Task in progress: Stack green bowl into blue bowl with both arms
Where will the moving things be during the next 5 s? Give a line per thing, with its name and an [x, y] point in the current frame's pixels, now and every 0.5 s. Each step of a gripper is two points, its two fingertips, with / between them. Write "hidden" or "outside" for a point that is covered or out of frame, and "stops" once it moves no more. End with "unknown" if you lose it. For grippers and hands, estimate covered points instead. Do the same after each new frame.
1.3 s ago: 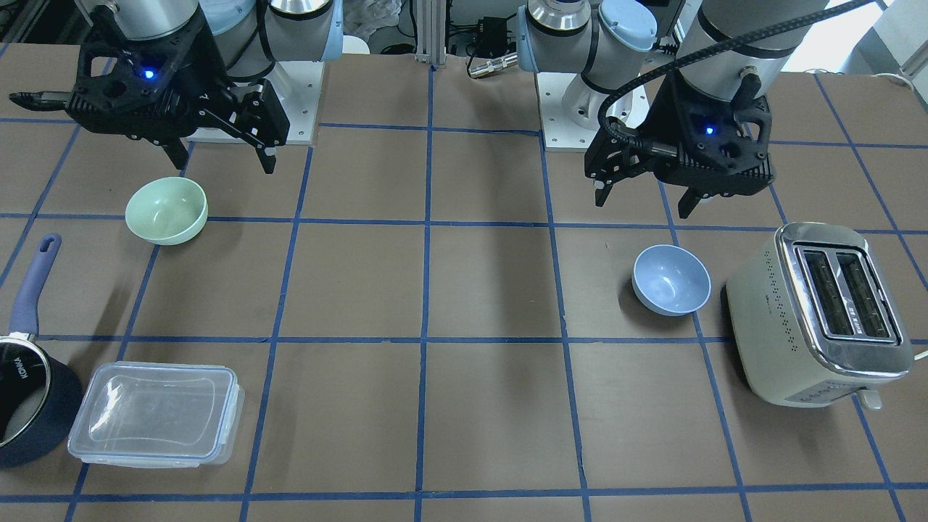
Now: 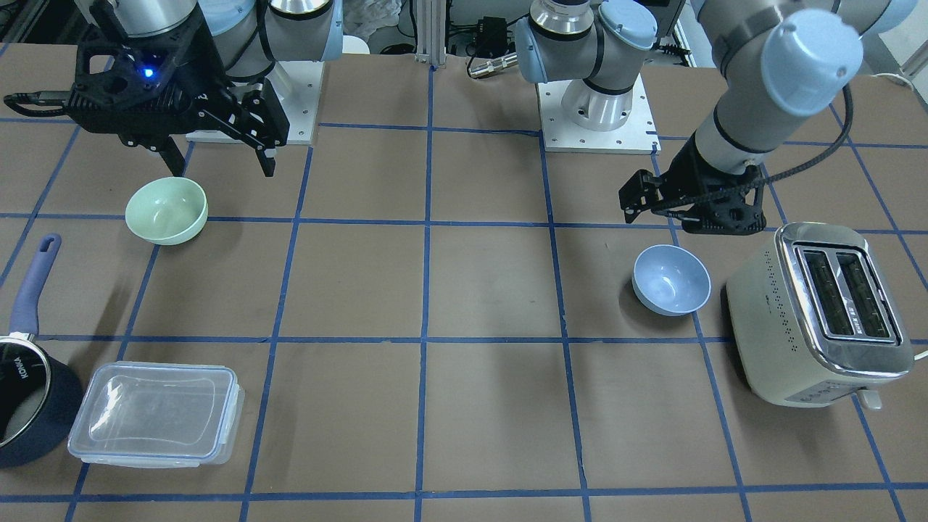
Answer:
blue bowl: [671, 280] [675, 282] [678, 283] [657, 290] [578, 297] [467, 294] [438, 299] [425, 302] stops
robot's left gripper: [685, 220]/[628, 219] [658, 266]/[609, 263] [652, 274]/[624, 272] [641, 283]/[638, 283] [538, 294]/[535, 294] [420, 291]/[418, 291] [401, 297]/[398, 297] [515, 301]/[464, 293] [648, 227]/[584, 214] [686, 188]/[613, 181] [688, 184]/[614, 176]
robot's right gripper: [267, 171]/[185, 171] [267, 171]/[185, 171] [267, 171]/[185, 172] [267, 171]/[185, 172] [267, 172]/[185, 172] [267, 172]/[185, 172] [266, 172]/[184, 172] [263, 173]/[181, 172] [224, 189]/[149, 191] [151, 209]/[89, 207] [145, 221]/[91, 219]

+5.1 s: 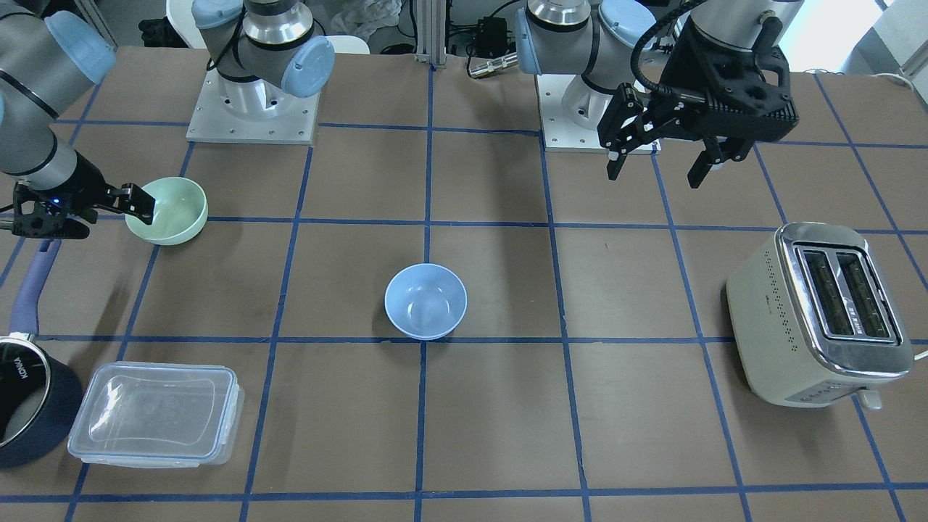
green bowl: [167, 210] [169, 209] [171, 207] [173, 217] [259, 242] [355, 267] [418, 287] [423, 297] stops
robot's right gripper: [148, 219]/[96, 218] [155, 206]/[119, 208] [142, 205]/[137, 206] [133, 216]/[131, 216] [218, 235]/[216, 235] [335, 259]/[332, 259] [380, 278]/[377, 278] [393, 290]/[348, 288] [327, 245]/[258, 245] [241, 175]/[162, 180] [231, 167]/[151, 167]

